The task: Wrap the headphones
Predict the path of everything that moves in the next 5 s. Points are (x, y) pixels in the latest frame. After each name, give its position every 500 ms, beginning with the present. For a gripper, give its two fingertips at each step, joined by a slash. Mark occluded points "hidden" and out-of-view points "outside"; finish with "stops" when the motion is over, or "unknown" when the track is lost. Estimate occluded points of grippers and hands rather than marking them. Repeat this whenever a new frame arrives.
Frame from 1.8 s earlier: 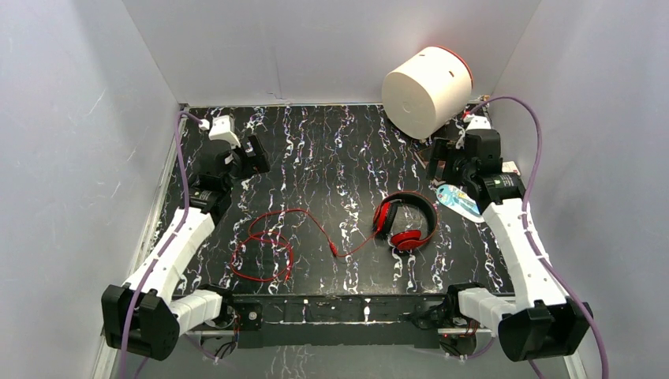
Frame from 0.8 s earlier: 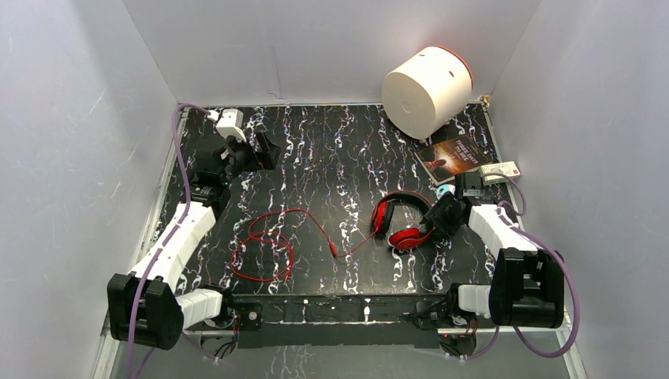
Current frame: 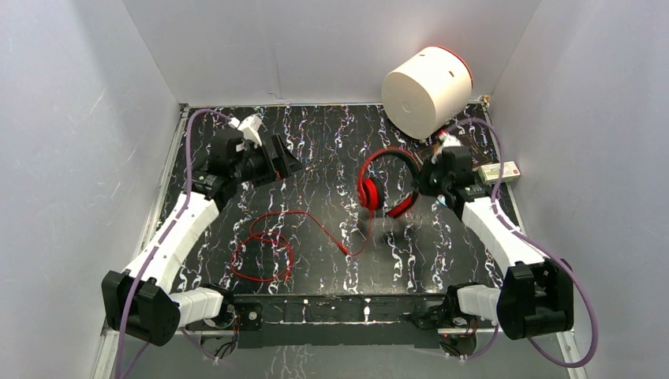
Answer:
red headphones with cable: (388, 184) (352, 197) (338, 219) (336, 220) (329, 212) (305, 164) (285, 112) (283, 110) (279, 110) (279, 110) (287, 147)
robot's left gripper: (282, 175)/(305, 167) (286, 182)/(310, 173) (306, 203)/(322, 202) (304, 203)/(315, 203) (294, 204)/(296, 204) (263, 167)/(265, 166) (260, 123)/(261, 122) (251, 125)/(252, 124) (251, 125)/(252, 124) (251, 124)/(253, 123) (282, 159)/(283, 159)
robot's right gripper: (412, 183)/(414, 184) (351, 185)/(352, 183) (336, 192)/(336, 190) (335, 193)/(335, 192) (334, 175)/(353, 152) (395, 143)/(421, 139) (378, 186)/(393, 176) (330, 201)/(335, 178) (326, 190)/(332, 171) (339, 179)/(339, 179) (365, 142)/(365, 142)

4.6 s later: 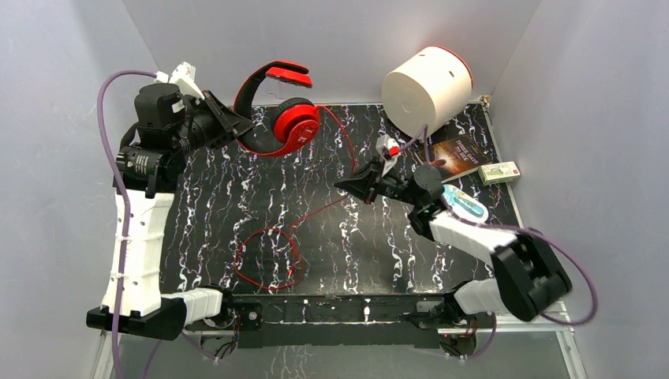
red headphones with cable: (279, 110) (290, 158) (313, 188) (327, 210) (305, 195) (309, 166) (315, 140) (316, 123) (317, 120) (318, 119) (316, 144)
robot's left gripper: (251, 124)/(252, 123) (281, 159)/(282, 159) (296, 160)/(297, 161) (306, 193)/(307, 194) (264, 180)/(266, 180) (266, 157)/(268, 157) (272, 143)/(274, 143) (271, 129)/(273, 128) stops
robot's right gripper: (335, 180)/(335, 180) (368, 140)/(368, 140) (339, 154)/(339, 154) (341, 134)/(341, 134) (331, 149)/(331, 149) (313, 185)/(313, 185) (312, 186)/(314, 183) (320, 208)/(333, 189) (314, 223)/(323, 203) (308, 243)/(316, 225) (311, 234)/(311, 234)

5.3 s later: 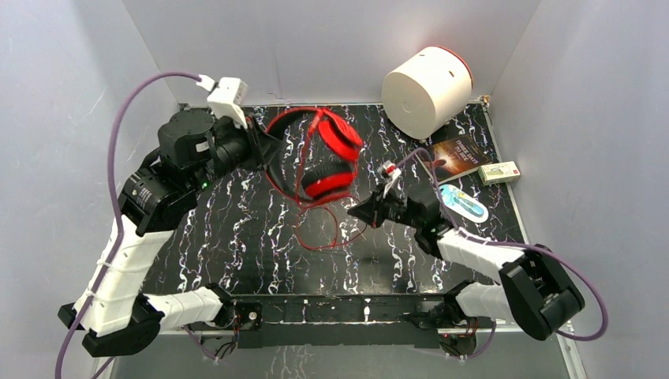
red headphones with cable: (316, 158) (313, 201) (310, 187) (319, 161) (324, 140) (324, 138) (322, 140) (322, 142) (320, 144) (313, 147) (319, 160)
robot's left gripper: (281, 141)/(283, 142) (284, 186)/(285, 187) (272, 163)/(274, 164) (282, 149)/(284, 149) (287, 142)/(288, 141) (279, 142)/(281, 142) (281, 144)/(283, 144) (280, 144)/(282, 143) (278, 150)/(280, 150) (270, 148)/(272, 148) (290, 158)/(292, 158)
robot's right gripper: (349, 209)/(349, 209) (359, 159)/(359, 159) (329, 183)/(329, 183) (310, 185)/(310, 185) (319, 213)/(329, 205) (348, 211)/(365, 200) (352, 220)/(368, 236) (324, 220)/(336, 240) (330, 231)/(330, 231) (359, 236)/(359, 236) (374, 223)/(374, 223)

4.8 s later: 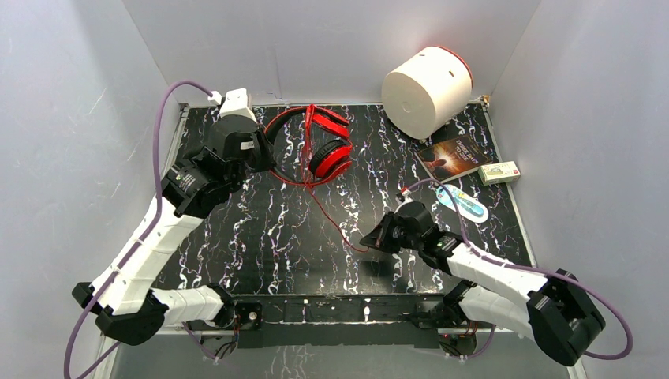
red headphones with cable: (311, 146) (332, 186) (338, 214) (328, 198) (332, 180) (336, 161) (339, 148) (341, 151) (334, 149) (330, 151) (329, 155)
robot's left gripper: (271, 148)/(273, 147) (303, 175)/(305, 175) (298, 208)/(300, 208) (289, 188)/(291, 188) (290, 172)/(292, 171) (295, 158)/(297, 157) (299, 149)/(301, 149) (299, 156)/(301, 155) (294, 156)/(296, 155) (294, 159)/(296, 158) (293, 162)/(295, 162)
robot's right gripper: (362, 241)/(362, 241) (378, 200)/(378, 200) (376, 139)/(376, 139) (340, 158)/(340, 158) (328, 170)/(328, 170) (336, 179)/(338, 180) (336, 196)/(347, 201) (355, 216)/(379, 209) (361, 210)/(380, 203) (347, 209)/(360, 212) (347, 193)/(356, 215)

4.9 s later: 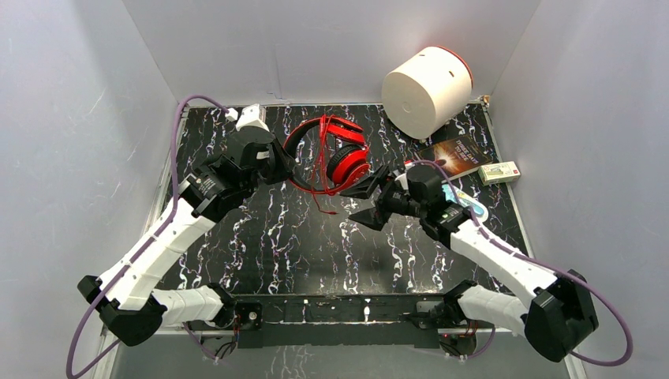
red headphones with cable: (329, 155) (329, 157) (327, 158) (323, 158) (323, 155) (324, 160) (332, 184) (333, 211) (334, 215) (332, 198) (332, 184)
robot's left gripper: (293, 162)/(295, 161) (292, 162)/(294, 162) (291, 164)/(293, 163) (285, 165)/(287, 164) (287, 163)/(289, 162) (283, 168)/(284, 167) (310, 189)/(312, 189) (318, 193)/(319, 195) (318, 166)/(318, 167) (314, 153)/(315, 154) (319, 141)/(320, 143)
robot's right gripper: (342, 193)/(349, 215) (312, 212)/(318, 229) (312, 208)/(317, 224) (315, 204)/(320, 223) (309, 213)/(311, 218) (334, 230)/(334, 230) (353, 193)/(353, 193) (346, 201)/(346, 201) (342, 184)/(342, 184) (336, 182)/(336, 182) (332, 180)/(332, 180)

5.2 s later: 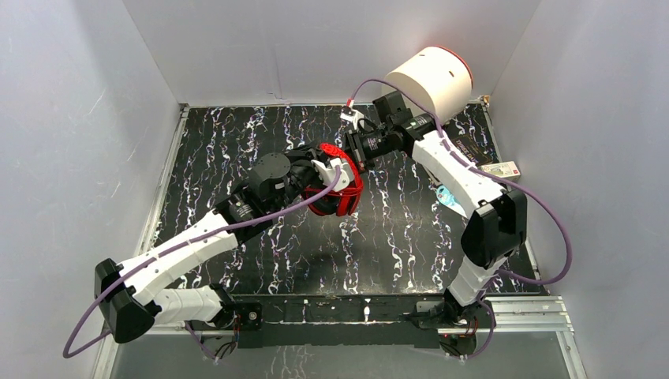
red headphones with cable: (334, 182) (332, 187) (332, 193) (336, 195) (343, 189) (347, 186) (350, 184) (337, 204) (338, 223) (310, 219) (263, 215)
robot's left gripper: (319, 141)/(320, 143) (321, 145)/(322, 147) (321, 151)/(322, 153) (323, 153)/(324, 155) (327, 148)/(328, 150) (326, 145)/(327, 146) (323, 147)/(324, 148) (314, 178)/(315, 180) (311, 198)/(313, 199) (286, 206)/(287, 206) (232, 233)/(234, 232)
robot's right gripper: (332, 180)/(332, 180) (334, 187)/(334, 187) (330, 192)/(330, 192) (328, 198)/(331, 196) (333, 191)/(340, 187) (333, 184)/(348, 180) (338, 173)/(357, 172) (341, 161)/(359, 160) (366, 172)/(390, 171) (374, 177)/(400, 175) (372, 181)/(397, 179)

